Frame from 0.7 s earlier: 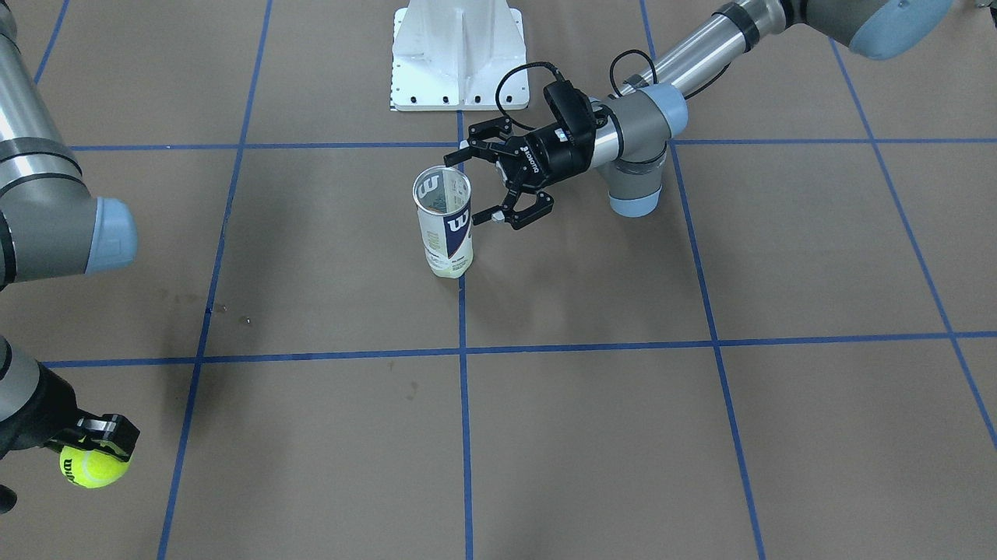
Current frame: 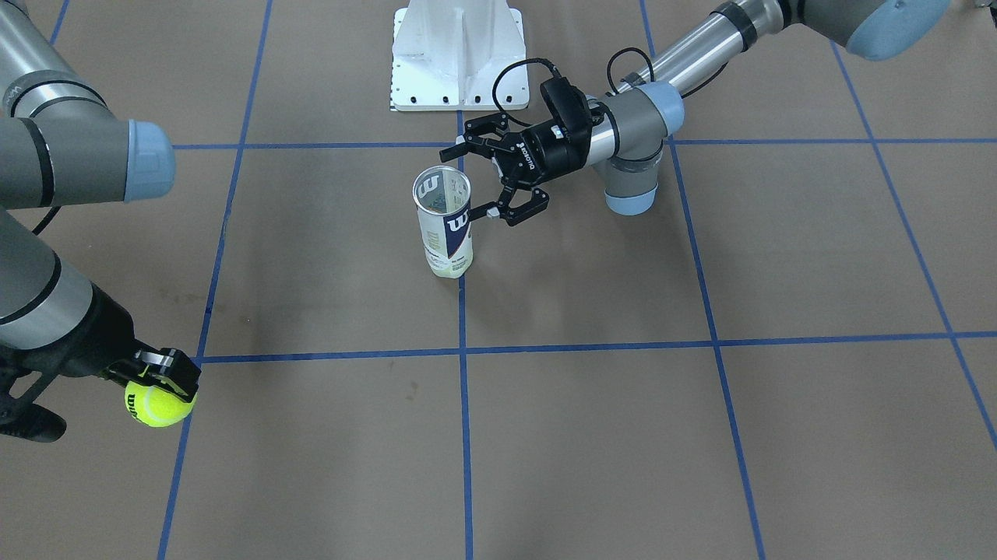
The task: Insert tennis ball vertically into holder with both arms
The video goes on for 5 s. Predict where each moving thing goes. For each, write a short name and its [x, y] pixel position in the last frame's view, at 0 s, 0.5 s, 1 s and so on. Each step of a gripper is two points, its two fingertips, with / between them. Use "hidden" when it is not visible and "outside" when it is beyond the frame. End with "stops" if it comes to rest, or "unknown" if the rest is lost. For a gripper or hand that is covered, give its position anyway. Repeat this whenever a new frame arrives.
yellow tennis ball: [159, 398] [207, 350] [255, 302] [340, 226] [376, 206] [412, 185] [435, 180] [440, 198] [444, 215] [447, 227] [447, 227]
robot's right gripper: [191, 392]/[141, 383] [242, 345]/[194, 335] [310, 274]/[264, 263] [382, 209]/[339, 200] [436, 181]/[394, 173] [452, 172]/[410, 165] [456, 171]/[415, 164] [461, 171]/[409, 162] [466, 168]/[407, 159] [457, 170]/[398, 161] [402, 200]/[342, 189]

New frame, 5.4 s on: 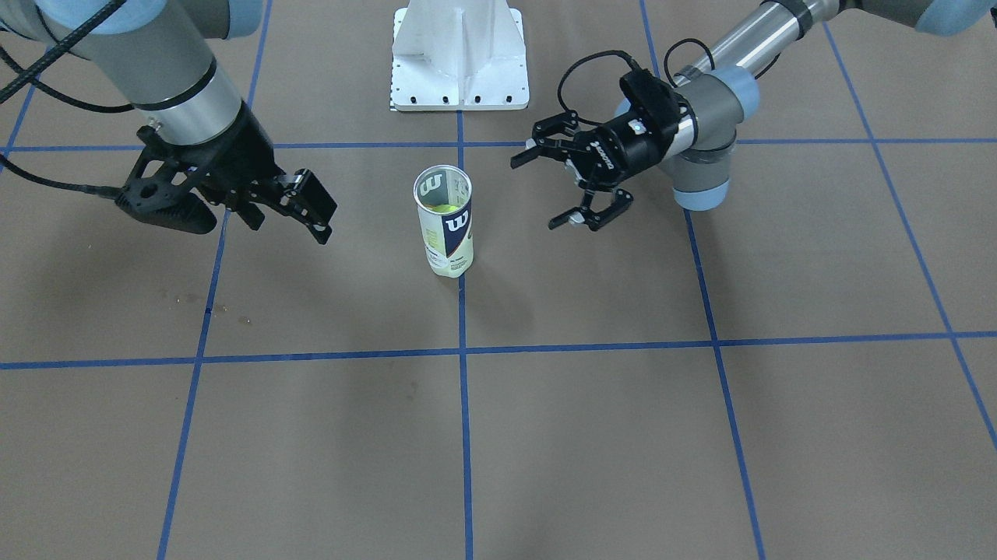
robot's left gripper: [549, 223]/[513, 168] [726, 332]/[666, 288] [840, 367]/[774, 344] [929, 373]/[862, 362] outside/[957, 310] outside/[966, 281] outside/[971, 245] outside/[991, 231] outside/[995, 204] outside/[981, 190] outside/[978, 189]
robot's right gripper: [326, 235]/[264, 224] [202, 309]/[130, 301] [65, 381]/outside outside outside outside outside outside outside outside outside

